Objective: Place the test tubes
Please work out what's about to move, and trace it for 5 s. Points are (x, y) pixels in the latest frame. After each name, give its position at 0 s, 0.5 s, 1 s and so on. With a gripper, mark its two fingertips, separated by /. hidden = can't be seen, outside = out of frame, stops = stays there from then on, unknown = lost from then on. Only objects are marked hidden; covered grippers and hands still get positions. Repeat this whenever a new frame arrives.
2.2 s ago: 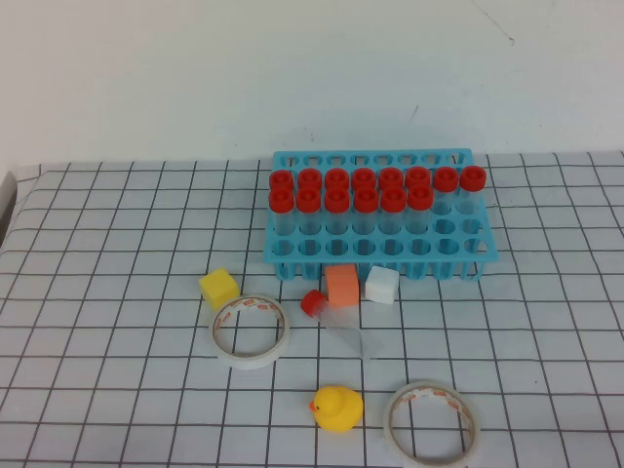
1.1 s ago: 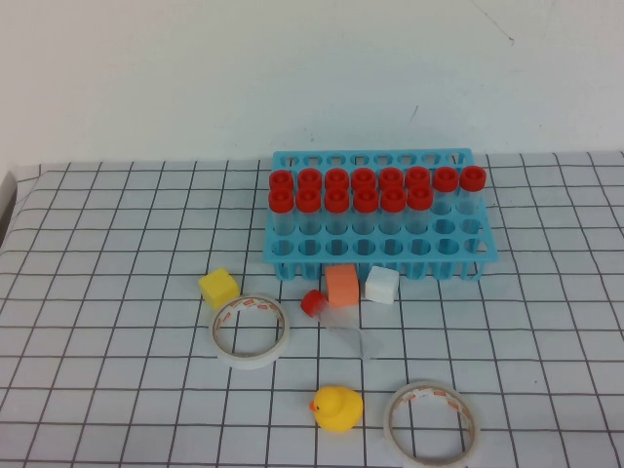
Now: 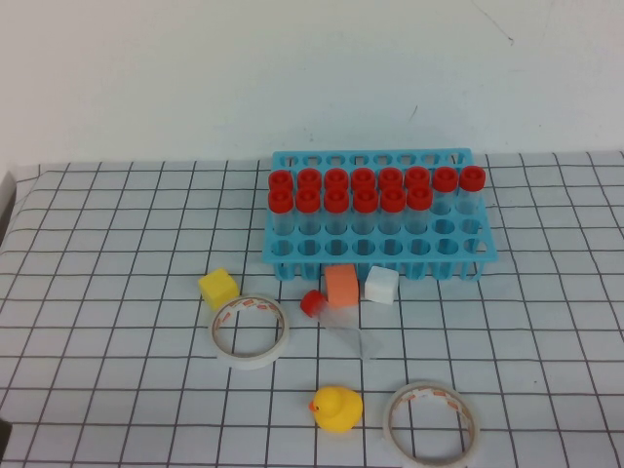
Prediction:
clear test tube with red cap: (338, 325) (338, 325) (338, 325) hidden (338, 325) (338, 325) (341, 333) (344, 342) (344, 344) (343, 343) (345, 336)
orange cube: (342, 285) (342, 285) (342, 285) (342, 285) hidden hidden hidden (375, 289) stops
white cube: (382, 285) (382, 285) (382, 285) (382, 285) (382, 285) (382, 285) (393, 285) (403, 286) (408, 286) stops
yellow rubber duck: (337, 409) (337, 409) (337, 409) (337, 409) (337, 409) (337, 409) (337, 409) (337, 409) (337, 412) (337, 417) (336, 421)
left gripper: outside outside (239, 315)/(256, 325) (336, 331)/(369, 336) (330, 339)/(369, 357) (317, 331)/(363, 325) (324, 353)/(363, 348) (331, 375)/(364, 371) (330, 374)/(357, 377) (323, 358)/(345, 371) (322, 340)/(341, 362)

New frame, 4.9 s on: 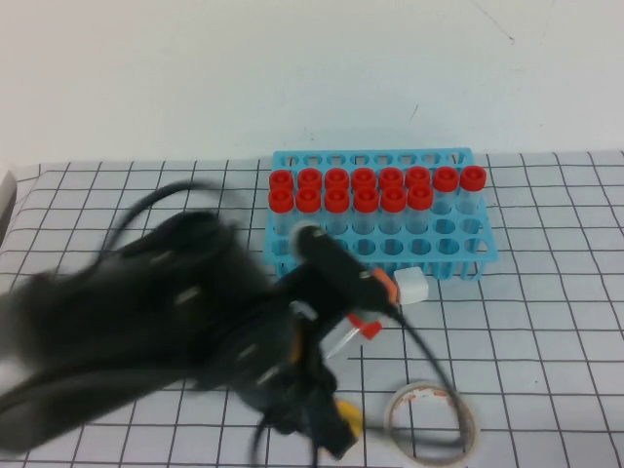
clear test tube with red cap: (342, 342) (358, 310) (373, 284) (385, 278) (397, 272) (411, 262) (434, 234) (457, 206) (490, 177) (491, 202) (487, 222)
left gripper: (318, 345)/(335, 367) (337, 322)/(365, 345) (355, 302)/(391, 326) (369, 297)/(406, 317) (383, 292)/(421, 309) (387, 288)/(424, 303) (345, 287)/(377, 305) (303, 287)/(331, 308) (182, 320)/(196, 333) outside outside
right gripper: outside outside outside outside outside (370, 244)/(385, 191) (392, 209)/(410, 163) (414, 174)/(436, 136) (449, 133)/(478, 101) (452, 155)/(480, 126) (448, 176)/(475, 147)

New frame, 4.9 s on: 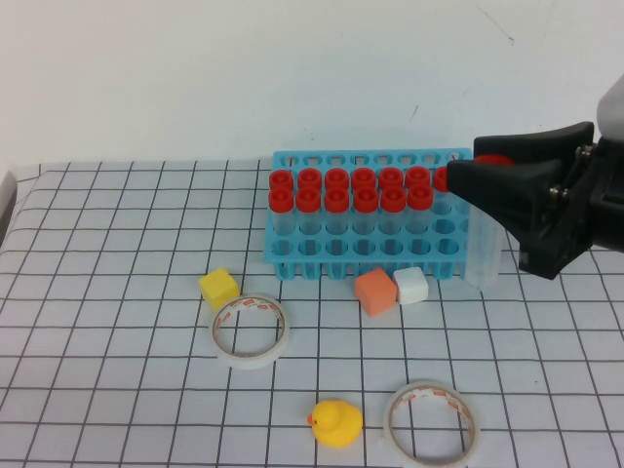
clear test tube with red cap: (487, 222) (488, 220) (492, 221) (507, 226) (525, 201) (486, 194) (448, 186) (448, 190) (448, 195) (447, 200) (447, 203)
right gripper: (449, 175)/(475, 147) (448, 176)/(474, 147) (449, 180)/(475, 149) (466, 191)/(489, 159) (507, 170)/(515, 139) (467, 159)/(487, 136) (427, 147)/(458, 134) (428, 151)/(458, 140) (429, 156)/(458, 146) (428, 163)/(458, 153) (429, 168)/(459, 159)

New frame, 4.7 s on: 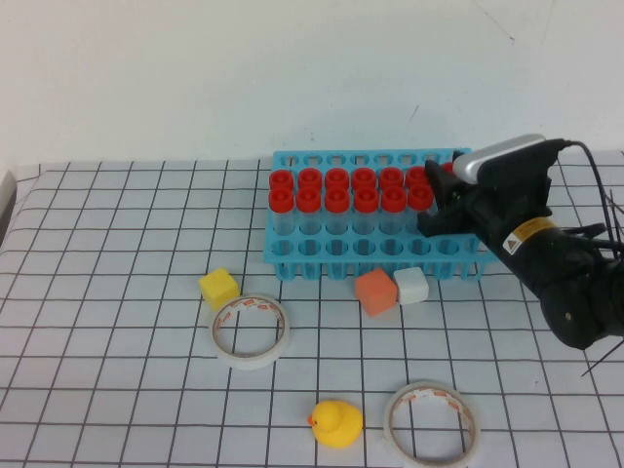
right gripper: (428, 166)/(457, 156) (430, 170)/(459, 161) (430, 171)/(462, 163) (470, 136)/(497, 128) (524, 97)/(539, 88) outside outside outside outside outside outside

